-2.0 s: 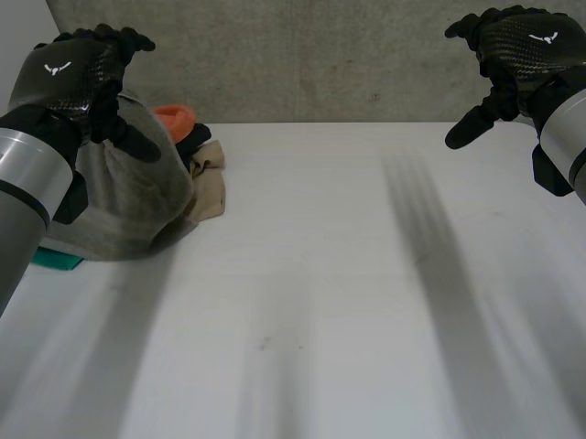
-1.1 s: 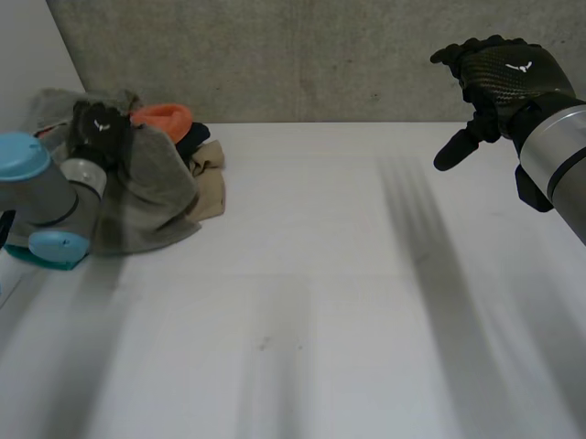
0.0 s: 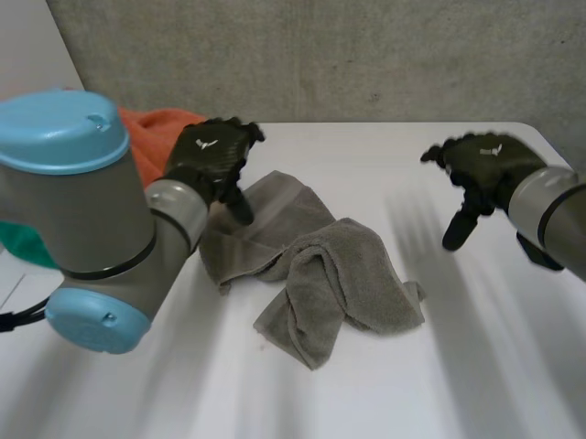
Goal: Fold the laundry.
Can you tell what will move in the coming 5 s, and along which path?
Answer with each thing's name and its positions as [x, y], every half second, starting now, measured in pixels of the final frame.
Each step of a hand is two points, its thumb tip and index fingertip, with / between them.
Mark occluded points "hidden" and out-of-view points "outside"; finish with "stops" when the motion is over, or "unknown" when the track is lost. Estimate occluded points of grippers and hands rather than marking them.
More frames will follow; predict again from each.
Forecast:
gray towel: [313, 267] [313, 267] [329, 243] [309, 267] [317, 259] [351, 241] [364, 155] [368, 185] [371, 245] [368, 247] [369, 258]
left robot hand: [247, 220]/[263, 138] [234, 277]/[245, 252] [188, 168]/[199, 142] [187, 177]/[202, 159] [174, 191]/[188, 169] [168, 229]/[181, 208] [184, 156]/[194, 130] [191, 191]/[201, 164] [194, 253]/[207, 227] [190, 285]/[204, 258] [207, 250]/[227, 208]
right robot hand: [449, 245]/[424, 159] [399, 300]/[396, 274] [496, 213]/[477, 167] [454, 268]/[433, 211] [461, 257]/[449, 234] [544, 218]/[521, 199] [541, 167]/[525, 144] [532, 230]/[510, 195] [521, 321]/[490, 273] [544, 297]/[524, 274] [546, 270]/[529, 229]

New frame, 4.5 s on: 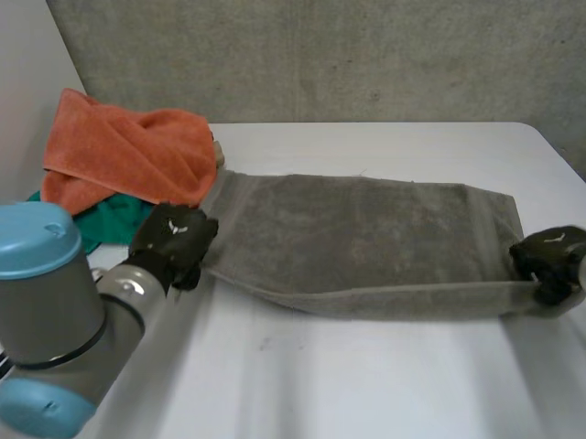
gray towel: [368, 247] [369, 258] [370, 268] [371, 273] [371, 271] [370, 270] [368, 269] [397, 275] [380, 275] [355, 276] [331, 277]
left robot hand: [190, 285]/[204, 258] [207, 250]/[227, 208] [224, 215]/[250, 157] [215, 220]/[245, 148] [203, 233]/[235, 153] [205, 235]/[236, 151] [209, 237]/[238, 149] [207, 237]/[237, 147] [210, 234]/[240, 142] [223, 237]/[255, 144] [236, 241]/[271, 146]
right robot hand: [544, 297]/[524, 274] [546, 270]/[529, 229] [548, 242]/[535, 183] [550, 291]/[531, 225] outside outside [568, 314]/[552, 293] outside [391, 217]/[373, 196] [337, 257]/[321, 234] [284, 297]/[269, 273]

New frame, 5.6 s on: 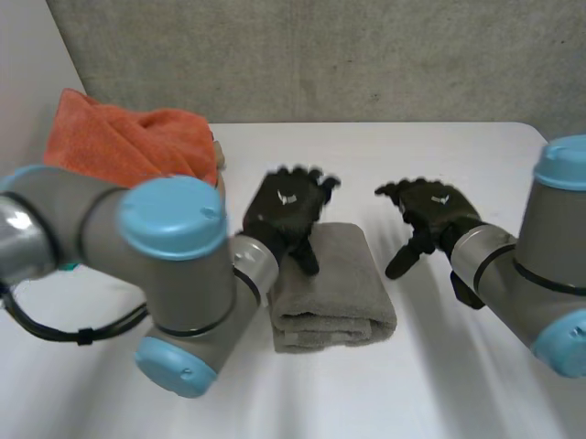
gray towel: [328, 288] [324, 292] [323, 291] [378, 263] [515, 190] [548, 195] stops
orange towel: [130, 153] [130, 153] [130, 153] [130, 153] [130, 153] [130, 153] [130, 153] [150, 125] [174, 91] [320, 273] [311, 274]
left robot hand: [312, 271]/[336, 181] [292, 285]/[320, 202] [319, 242]/[380, 147] [344, 257]/[420, 158] [351, 231]/[435, 123] [359, 230]/[445, 122] [232, 101]/[231, 20] [189, 57]/[184, 7] [168, 34]/[179, 16] [248, 247]/[267, 201] [184, 276]/[201, 210]
right robot hand: [391, 273]/[378, 191] [378, 322]/[362, 246] [376, 322]/[367, 252] [402, 285]/[399, 243] [540, 192]/[540, 165] outside [561, 142]/[548, 51] [532, 189]/[511, 101] [495, 249]/[464, 164] [482, 259]/[463, 173] [463, 312]/[419, 243]

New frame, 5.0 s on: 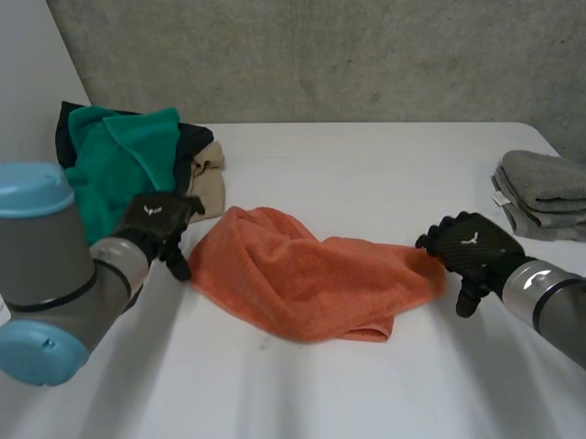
orange towel: [311, 274] [327, 245] [342, 216] [357, 187] [355, 232] [353, 276] [349, 262] [343, 254] [351, 245] [357, 236] [344, 233]
left robot hand: [184, 276]/[201, 210] [178, 212]/[194, 159] [171, 148]/[186, 107] [165, 84]/[179, 55] [167, 218]/[185, 193] [169, 352]/[191, 331] [163, 281]/[196, 241] [175, 234]/[201, 196] [156, 248]/[182, 211] [134, 274]/[162, 237] [149, 277]/[173, 238]
right robot hand: [463, 312]/[419, 243] [495, 236]/[460, 182] [527, 160]/[501, 121] [559, 84]/[542, 59] [561, 207]/[544, 185] [563, 329]/[546, 311] [536, 318]/[511, 273] [505, 346]/[478, 284] [522, 322]/[506, 294] outside outside

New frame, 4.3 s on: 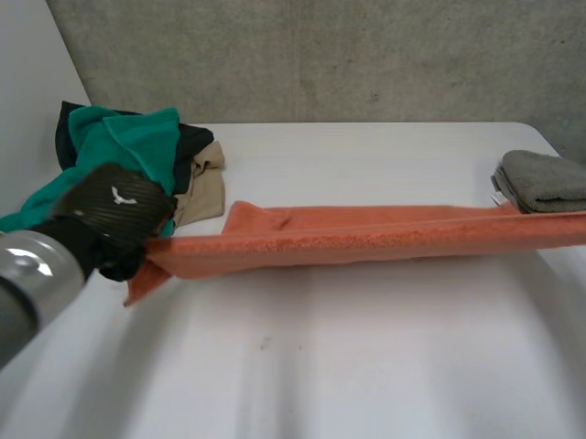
orange towel: [362, 238] [349, 234] [337, 231] [328, 229] [326, 227] [338, 247] [343, 284] [346, 261] stops
left robot hand: [128, 273]/[157, 236] [143, 276]/[168, 237] [158, 278]/[179, 239] [161, 283]/[179, 241] [159, 283]/[172, 247] [155, 294]/[169, 265] [137, 341]/[165, 306] [170, 245]/[188, 219] [175, 208]/[210, 137] [175, 235]/[210, 161] [176, 262]/[210, 184]
right robot hand: outside outside outside [540, 265]/[522, 243] [554, 268]/[536, 246] [557, 267]/[538, 245] outside [547, 223]/[529, 198] [535, 192]/[516, 119] [552, 234]/[532, 169] [569, 276]/[549, 219]

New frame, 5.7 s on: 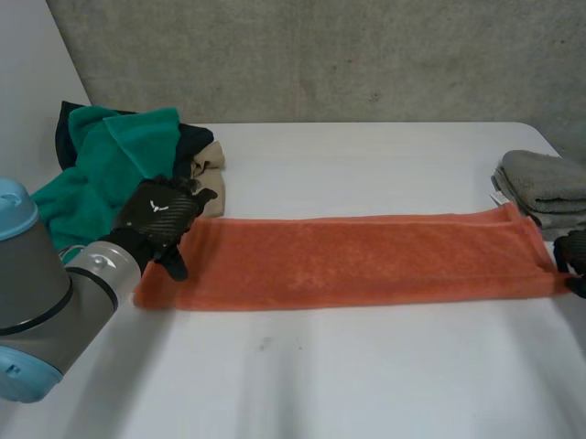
orange towel: [350, 260] [398, 274] [337, 273] [327, 273] [311, 270] [295, 286] [295, 288] [294, 288] [289, 285] [309, 235] [346, 166]
left robot hand: [181, 276]/[214, 195] [172, 256]/[206, 166] [181, 245]/[216, 156] [250, 273]/[281, 196] [205, 267]/[230, 177] [197, 287]/[215, 200] [243, 321]/[254, 244] [268, 266]/[309, 178] [292, 227]/[355, 133] [292, 206]/[355, 106] [293, 180]/[356, 73]
right robot hand: [570, 284]/[561, 269] [582, 187]/[572, 163] [318, 274]/[287, 238] [405, 305]/[381, 268] [330, 261]/[310, 235] [275, 320]/[253, 288] [337, 317]/[311, 254] [342, 316]/[306, 244] [317, 330]/[280, 267] [341, 252]/[317, 207] [385, 157]/[369, 119]

